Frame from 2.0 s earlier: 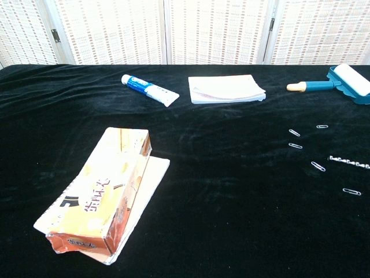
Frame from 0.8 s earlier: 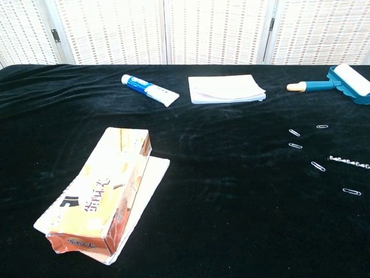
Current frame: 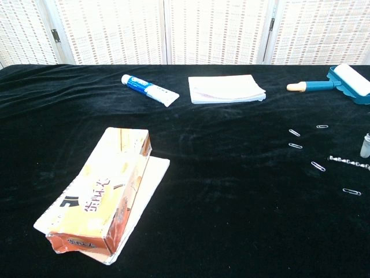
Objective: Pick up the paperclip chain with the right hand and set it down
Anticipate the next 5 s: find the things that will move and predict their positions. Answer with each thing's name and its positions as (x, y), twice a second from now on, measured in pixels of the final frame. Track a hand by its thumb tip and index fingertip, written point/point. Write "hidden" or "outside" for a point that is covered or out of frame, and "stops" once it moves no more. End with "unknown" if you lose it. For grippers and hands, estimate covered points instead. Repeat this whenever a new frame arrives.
silver magnetic bead chain: (355, 163) (355, 163) (356, 163) (357, 160) (358, 151) (357, 138) (347, 143) (345, 156) (351, 153) hidden hidden
silver paperclip: (318, 166) (318, 166) (318, 166) (318, 166) (318, 166) (318, 166) (318, 166) (320, 165) (324, 159) (369, 177) (359, 184)
right robot hand: (368, 167)/(364, 156) (359, 168)/(355, 158) (354, 167)/(352, 160) (355, 164)/(354, 157) (358, 156)/(357, 148) (358, 142)/(356, 135) (348, 147)/(346, 140) (347, 160)/(344, 153) (353, 158)/(351, 150) outside outside

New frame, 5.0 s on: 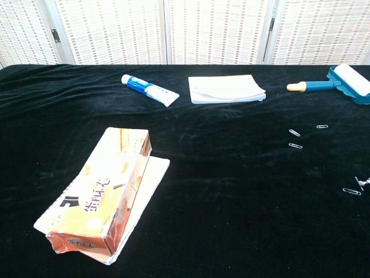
silver magnetic bead chain: hidden hidden hidden (350, 133) (332, 132) (330, 131) (320, 135) (327, 126) (344, 119) (327, 123) (322, 124)
silver paperclip: (359, 184) (351, 186) (350, 177) (334, 152) (309, 141) (308, 141) (301, 144) (306, 136) (322, 127) (308, 131) (303, 132)
silver paperclip: (351, 192) (351, 189) (351, 178) (334, 153) (310, 141) (309, 141) (301, 145) (306, 137) (323, 129) (308, 132) (304, 133)
silver paperclip: (295, 146) (295, 146) (295, 146) (295, 146) (295, 146) (295, 146) (294, 147) (299, 138) (315, 130) (301, 133) (296, 134)
right robot hand: outside (369, 185)/(369, 175) (369, 174)/(369, 165) (358, 148)/(357, 140) (334, 136)/(331, 129) (331, 135)/(329, 129) (321, 138)/(319, 132) (328, 130)/(326, 124) (345, 122)/(343, 116) (328, 126)/(327, 120) (324, 127)/(322, 122)

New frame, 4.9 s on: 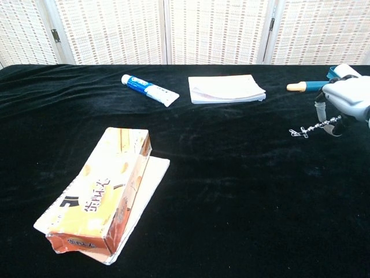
silver magnetic bead chain: (323, 124) (318, 126) (318, 121) (315, 121) (309, 124) (308, 119) (318, 113) (335, 135) (348, 158) (348, 170) (343, 174)
silver paperclip: (304, 132) (299, 133) (300, 129) (297, 129) (292, 130) (291, 127) (297, 122) (313, 143) (324, 166) (328, 178) (331, 184)
silver paperclip: (305, 133) (300, 134) (301, 130) (298, 130) (292, 131) (292, 128) (298, 123) (313, 144) (325, 167) (329, 179) (332, 185)
silver paperclip: (297, 134) (294, 134) (294, 132) (291, 131) (287, 131) (285, 129) (290, 125) (305, 147) (316, 169) (320, 181) (325, 186)
silver paperclip: (294, 133) (293, 133) (292, 131) (290, 129) (289, 131) (290, 128) (295, 123) (309, 143) (320, 165) (323, 177) (326, 183)
right robot hand: (324, 127)/(323, 122) (320, 130)/(319, 125) (320, 125)/(319, 120) (316, 124)/(315, 118) (313, 127)/(311, 122) (310, 122)/(309, 117) (319, 116)/(318, 110) (339, 138)/(336, 131) (353, 162)/(349, 154) (358, 171)/(348, 153) (369, 165)/(337, 109)

